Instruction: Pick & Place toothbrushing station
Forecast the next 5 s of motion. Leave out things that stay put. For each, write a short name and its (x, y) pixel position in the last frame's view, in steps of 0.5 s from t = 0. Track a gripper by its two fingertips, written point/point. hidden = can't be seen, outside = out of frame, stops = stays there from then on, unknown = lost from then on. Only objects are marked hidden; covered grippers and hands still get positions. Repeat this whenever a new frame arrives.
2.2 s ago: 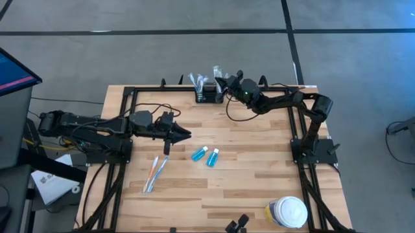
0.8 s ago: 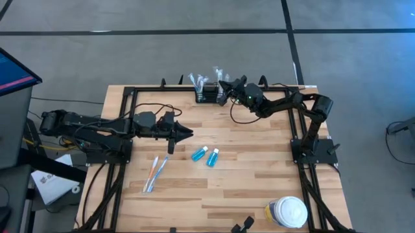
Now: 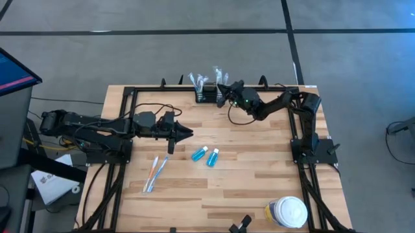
robot's left gripper: (193, 131)/(193, 134) (193, 132)/(193, 134) (193, 131)/(193, 134) (193, 131)/(193, 134) (193, 132)/(193, 134) (186, 146)/(186, 148) (174, 166)/(175, 168) (159, 176)/(161, 177) (154, 180)/(156, 181) (150, 180)/(153, 182) (150, 180)/(153, 182)
robot's right gripper: (218, 84)/(218, 84) (218, 85)/(218, 85) (216, 86)/(219, 84) (216, 83)/(221, 79) (220, 77)/(225, 72) (219, 88)/(223, 83) (215, 103)/(218, 97) (212, 114)/(214, 108) (212, 117)/(214, 112) stops

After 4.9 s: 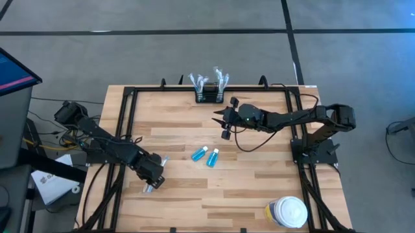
wrapped blue toothbrush: (158, 174) (158, 176) (161, 177) (169, 179) (179, 161) (188, 148) (194, 143) (199, 143) (203, 143) (203, 144) (202, 146)
robot's left gripper: (149, 180)/(153, 183) (150, 185)/(153, 187) (152, 187)/(152, 187) (163, 187)/(163, 187) (175, 171)/(175, 171) (186, 158)/(186, 158) (194, 151)/(194, 151) (201, 152)/(201, 152) stops
robot's right gripper: (212, 118)/(214, 113) (213, 119)/(214, 114) (213, 119)/(214, 114) (212, 120)/(214, 115) (210, 130)/(210, 124) (207, 144)/(207, 139) (208, 149)/(208, 144) (208, 153)/(208, 148) (200, 152)/(199, 148) stops

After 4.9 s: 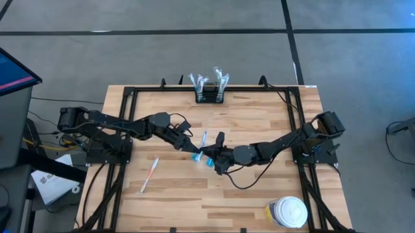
wrapped blue toothbrush: (202, 146) (203, 145) (206, 136) (210, 119) (214, 105) (219, 92) (220, 85) stops
robot's left gripper: (201, 152)/(201, 152) (199, 148)/(199, 148) (198, 144)/(198, 144) (198, 148)/(198, 149) (199, 151)/(199, 151) stops
robot's right gripper: (200, 150)/(200, 150) (201, 147)/(201, 147) (205, 138)/(205, 137) (206, 119)/(206, 119) (209, 99)/(209, 99) (217, 87)/(217, 87) (218, 83)/(218, 83) stops

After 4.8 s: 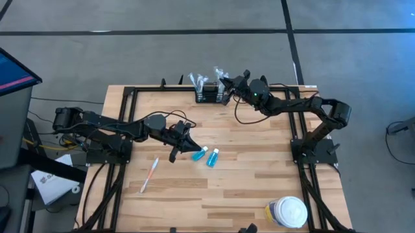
robot's left gripper: (201, 149)/(201, 150) (201, 149)/(201, 150) (201, 148)/(201, 149) (201, 148)/(201, 149) (201, 148)/(201, 149) (201, 149)/(201, 149) (200, 150)/(200, 150) (199, 151)/(199, 151) (199, 150)/(199, 150) (197, 154)/(198, 158) (199, 156)/(200, 160)
robot's right gripper: (221, 78)/(221, 78) (218, 82)/(218, 82) (218, 84)/(219, 84) (217, 87)/(218, 86) (216, 86)/(219, 84) (215, 85)/(219, 81) (217, 91)/(222, 85) (218, 115)/(220, 109) (220, 135)/(221, 128) stops

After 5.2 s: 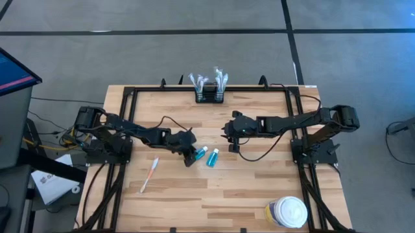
small blue mouthwash bottle: (200, 153) (200, 153) (200, 153) (200, 153) (201, 152) (201, 146) (200, 137) (199, 133) (198, 129) (198, 128) (203, 129)
robot's left gripper: (195, 151)/(197, 154) (194, 151)/(196, 155) (192, 153)/(196, 158) (193, 154)/(196, 160) (194, 157)/(195, 160) (198, 148)/(199, 150) (195, 134)/(197, 137) (195, 132)/(196, 135) (196, 129)/(197, 133) (197, 129)/(198, 132) (202, 129)/(203, 132)
robot's right gripper: (221, 135)/(222, 130) (221, 135)/(222, 130) (222, 136)/(222, 130) (222, 136)/(223, 130) (222, 136)/(223, 130) (219, 137)/(219, 132) (211, 136)/(212, 131) (206, 130)/(207, 124) stops

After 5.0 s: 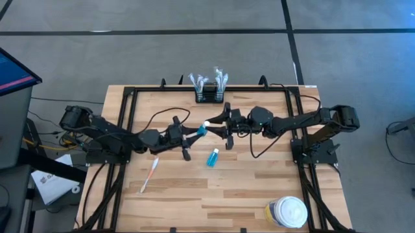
small blue mouthwash bottle: (203, 129) (207, 129) (208, 130) (208, 129) (208, 125) (209, 115) (207, 104) (210, 95) (211, 94) (209, 93) (209, 89)
robot's left gripper: (202, 129)/(203, 132) (206, 129)/(207, 132) (207, 129)/(208, 132) (206, 128)/(208, 133) (203, 124)/(206, 130) (194, 123)/(197, 129) stops
robot's right gripper: (205, 128)/(205, 122) (205, 128)/(205, 122) (205, 129)/(205, 125) (205, 127)/(205, 123) (205, 123)/(205, 119) (206, 112)/(207, 108) (202, 99)/(203, 96) (207, 90)/(209, 87) (209, 87)/(211, 85) (204, 86)/(206, 84) (206, 82)/(209, 80)

